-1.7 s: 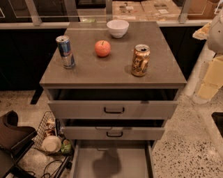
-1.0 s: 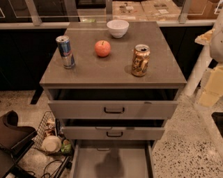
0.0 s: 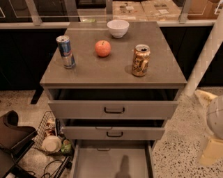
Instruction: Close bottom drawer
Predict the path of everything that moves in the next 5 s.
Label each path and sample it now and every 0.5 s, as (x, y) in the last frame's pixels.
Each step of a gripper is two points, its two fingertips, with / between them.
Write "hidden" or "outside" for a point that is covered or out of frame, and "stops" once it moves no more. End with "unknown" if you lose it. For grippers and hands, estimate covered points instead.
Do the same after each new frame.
robot gripper: (195, 91)/(201, 163) (187, 113)/(190, 172) (184, 124)/(187, 175) (184, 130)/(187, 177) (185, 136)/(187, 177) (184, 146)/(186, 177) (179, 156)/(181, 177) (175, 161)/(177, 177) (174, 160)/(176, 177) (172, 161)/(173, 177) (169, 163)/(171, 177)

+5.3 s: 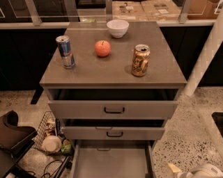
robot gripper: (168, 164)/(169, 177) (162, 169)/(164, 177) (157, 173)/(159, 177) (150, 177)/(152, 177) (146, 177)/(147, 177) (143, 177)/(145, 177) (140, 177)/(143, 177) (138, 177)/(141, 177) (136, 177)/(139, 177) (135, 177)/(137, 177) (133, 177)/(136, 177)

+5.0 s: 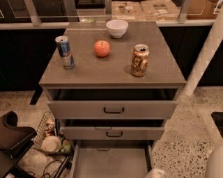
grey drawer with black handle: (113, 163) (113, 163) (113, 161) (113, 160) (113, 158) stops
robot gripper: (133, 177)/(136, 177) (133, 177)/(136, 177) (131, 177)/(134, 177) (130, 173)/(134, 177) (130, 167)/(133, 177) (129, 164)/(133, 177) (131, 165)/(134, 177) (140, 170)/(142, 177) (146, 175)/(147, 177) (145, 177)/(147, 177) (141, 177)/(143, 177)

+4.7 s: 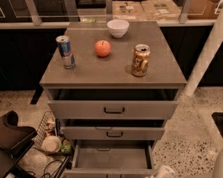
grey drawer with black handle: (113, 157) (113, 157) (113, 157) (113, 156) (113, 154) (113, 152) (113, 150) (113, 148) (113, 146) (113, 145) (113, 144)
robot gripper: (145, 177)/(146, 177) (140, 177)/(142, 177) (134, 176)/(138, 177) (131, 171)/(135, 177) (130, 167)/(134, 177) (131, 165)/(134, 177) (131, 161)/(134, 176) (130, 158)/(134, 171) (131, 155)/(134, 167) (131, 152)/(134, 163) (131, 150)/(135, 160)

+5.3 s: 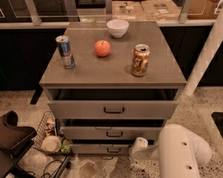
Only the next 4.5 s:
robot gripper: (131, 150)/(135, 160) (132, 150)/(135, 161) (132, 150)/(136, 162) (131, 151)/(137, 164) (130, 151)/(138, 168) (131, 151)/(135, 163) (131, 151)/(134, 163) (134, 152)/(137, 163) (138, 155)/(142, 164) (141, 156)/(145, 165)

